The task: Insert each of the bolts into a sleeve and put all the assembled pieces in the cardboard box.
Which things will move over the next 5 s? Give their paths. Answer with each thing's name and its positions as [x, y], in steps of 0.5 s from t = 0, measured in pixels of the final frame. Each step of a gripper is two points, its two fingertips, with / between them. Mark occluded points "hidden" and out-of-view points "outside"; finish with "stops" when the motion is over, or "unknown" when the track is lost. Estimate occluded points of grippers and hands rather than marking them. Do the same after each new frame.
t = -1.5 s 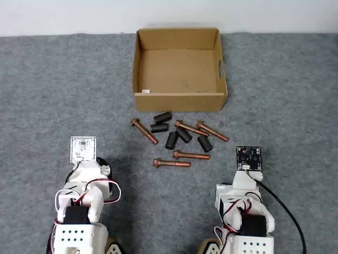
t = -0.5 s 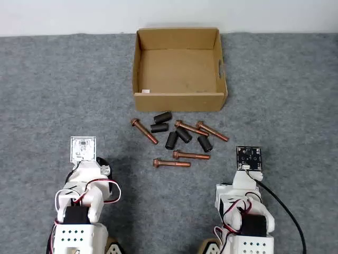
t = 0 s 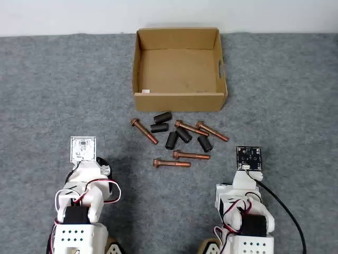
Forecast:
black sleeve: [205, 143] [205, 143] [205, 143] [205, 143] [205, 143] [205, 143] [205, 143] [204, 145] [211, 150] [222, 150] hidden
right gripper: [224, 185]/[230, 185] [225, 183]/[231, 183] [226, 181]/[231, 181] [231, 162]/[238, 161] [218, 146]/[231, 142] [201, 144]/[217, 137] [197, 148]/[213, 139] [197, 149]/[210, 142] [204, 151]/[216, 145] [220, 148]/[233, 145] [244, 149]/[258, 149]

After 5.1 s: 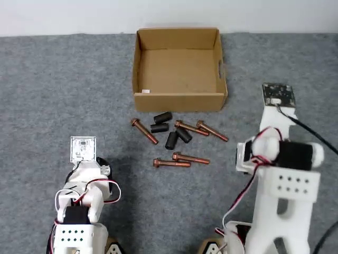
black sleeve: hidden hidden hidden hidden hidden hidden hidden [249, 159] [233, 161] [196, 161] [180, 161]
copper bolt: [144, 131] [144, 131] [144, 131] [144, 131] [143, 132] [140, 135] [139, 130] [143, 124] [153, 131] [157, 133] [166, 134]
left gripper: [97, 160]/[102, 160] [107, 145]/[118, 145] [117, 130]/[134, 129] [127, 115]/[150, 113] [130, 125]/[149, 123] [132, 130]/[146, 129] [133, 122]/[142, 121] [137, 113]/[147, 114] [146, 122]/[158, 123] [145, 122]/[159, 124] [152, 124]/[167, 125]
right gripper: [249, 150]/[262, 150] [249, 153]/[262, 153] [249, 156]/[262, 156] [248, 160]/[261, 160] [248, 160]/[261, 160] [248, 160]/[261, 160] [249, 160]/[262, 160] [242, 160]/[256, 160] [225, 161]/[240, 159] [189, 163]/[203, 157] [173, 163]/[187, 153]

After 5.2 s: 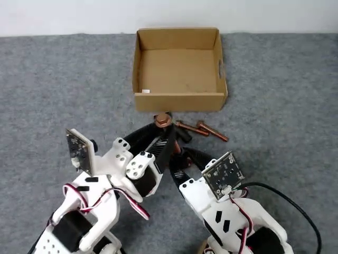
black sleeve: [180, 160] [177, 160] [182, 160] [191, 155] [209, 129] [208, 88] hidden hidden hidden hidden hidden
copper bolt: [170, 135] [176, 154] [182, 156] [191, 154] [209, 129] [208, 86] hidden hidden hidden hidden hidden
left gripper: [157, 125]/[172, 127] [165, 148]/[179, 151] [148, 144]/[168, 151] [129, 144]/[148, 152] [103, 153]/[107, 155] stops
right gripper: [173, 162]/[186, 152] [171, 164]/[184, 153] [176, 161]/[190, 151] [184, 155]/[199, 146] [201, 129]/[216, 127] [200, 89]/[214, 88] [200, 93]/[214, 91] [201, 96]/[214, 95] [197, 107]/[211, 104] [192, 117]/[207, 112] [188, 127]/[204, 121]

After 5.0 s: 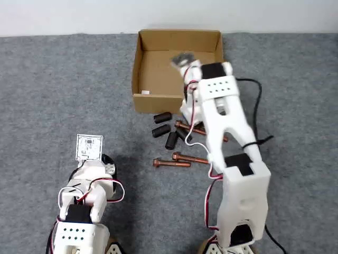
black sleeve: [171, 140] [171, 140] [171, 140] [167, 145] stops
left gripper: [102, 156]/[107, 157] [102, 156]/[107, 157] [102, 156]/[107, 157] [102, 155]/[107, 157] [108, 152]/[112, 154] [121, 146]/[127, 148] [139, 136]/[148, 137] [168, 124]/[180, 125] [179, 123]/[194, 124] [179, 127]/[194, 127] [175, 127]/[190, 126]
right gripper: [188, 127]/[204, 121] [182, 134]/[197, 126] [176, 140]/[190, 132] [179, 135]/[191, 128] [202, 134]/[214, 130] [240, 150]/[253, 152] [263, 164]/[275, 169] [267, 167]/[279, 173] stops

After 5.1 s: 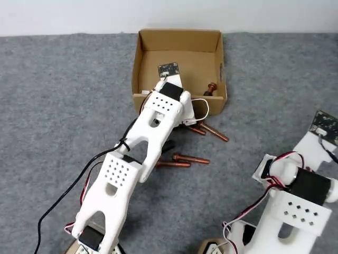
black sleeve: hidden hidden hidden hidden hidden [232, 148] [213, 151] [185, 152] [172, 156] [158, 161] [158, 161]
copper bolt: [190, 128] [185, 132] [180, 134] [180, 138] [180, 142] [174, 147] [154, 147] [138, 141] [142, 143] [146, 145] [152, 154]
left gripper: [175, 127]/[189, 125] [174, 128]/[186, 126] [174, 128]/[183, 126] [175, 126]/[186, 126] [177, 124]/[188, 125] [171, 129]/[182, 131] [147, 135]/[160, 137] [129, 131]/[143, 132] [130, 134]/[145, 135] [132, 138]/[147, 138] [133, 141]/[152, 148]
right gripper: [266, 168]/[278, 174] [266, 168]/[278, 174] [266, 168]/[278, 174] [250, 162]/[264, 165] [235, 155]/[250, 157] [223, 153]/[239, 154] [205, 155]/[221, 153] [179, 157]/[192, 150] [165, 162]/[178, 154] [151, 166]/[163, 157] [152, 167]/[163, 158]

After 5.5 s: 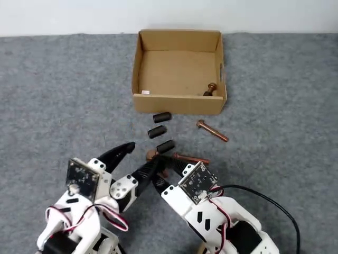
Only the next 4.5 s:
black sleeve: [158, 162] [200, 146] [207, 103] [193, 59] hidden hidden hidden hidden hidden [199, 87]
copper bolt: [158, 164] [200, 145] [207, 102] [193, 60] hidden hidden hidden hidden hidden [199, 89]
left gripper: [134, 144]/[157, 158] [102, 144]/[107, 145] [100, 163]/[106, 164] [97, 161]/[102, 162] stops
right gripper: [153, 168]/[163, 158] [193, 148]/[207, 147] [198, 106]/[213, 107] [185, 64]/[200, 63] [186, 83]/[201, 80] [186, 91]/[203, 88] [186, 86]/[206, 83] [185, 89]/[204, 83] [177, 107]/[195, 96] [170, 135]/[181, 121]

